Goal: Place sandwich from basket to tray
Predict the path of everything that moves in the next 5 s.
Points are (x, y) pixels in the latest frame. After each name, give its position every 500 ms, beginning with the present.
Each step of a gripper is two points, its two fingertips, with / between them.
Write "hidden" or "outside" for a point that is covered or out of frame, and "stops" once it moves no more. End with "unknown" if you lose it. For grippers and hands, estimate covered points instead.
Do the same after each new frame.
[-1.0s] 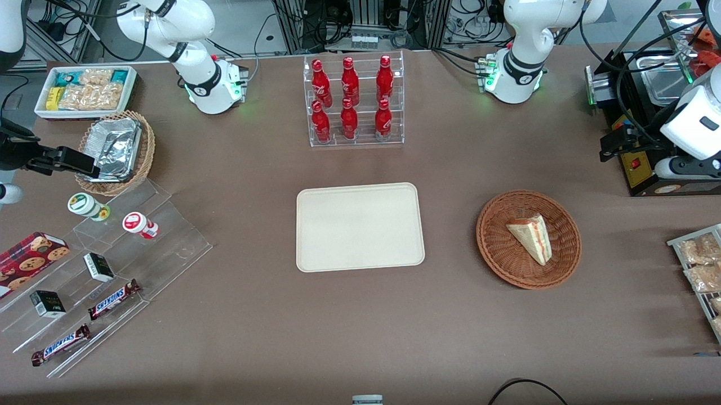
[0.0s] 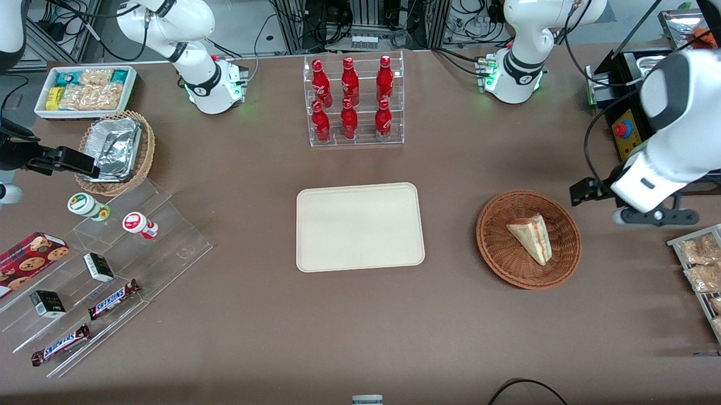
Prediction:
triangular sandwich: (533, 237) (533, 237) (533, 237) (533, 237) (533, 237) (533, 237) (533, 237) (533, 237) (519, 236) (492, 235) (436, 234)
gripper: (574, 202)/(615, 203) (552, 219)/(588, 220) (541, 222)/(576, 219) (536, 225)/(565, 213) (536, 232)/(559, 214) (521, 231)/(545, 214) (521, 234)/(545, 217) (521, 235)/(542, 220) (531, 229)/(539, 223) (502, 224)/(507, 222) (438, 222)/(443, 221)

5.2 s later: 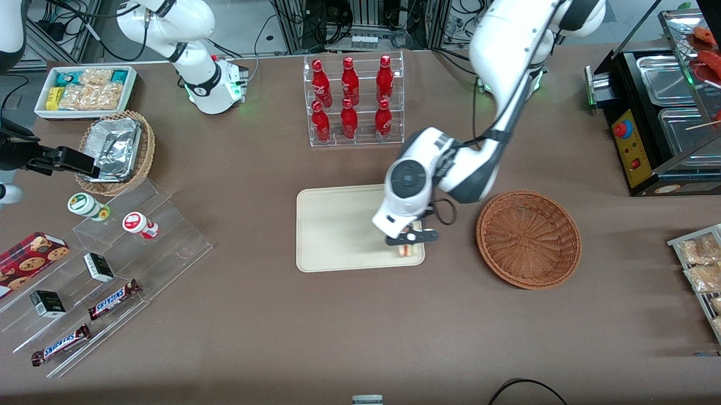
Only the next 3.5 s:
triangular sandwich: (402, 234) (380, 230) (363, 227) stops
gripper: (405, 219)/(410, 219) (365, 213)/(370, 212) (360, 215)/(365, 214) (356, 217)/(368, 214) (343, 215)/(373, 207) (367, 216)/(402, 215) (450, 218)/(487, 219) (522, 189)/(562, 192)

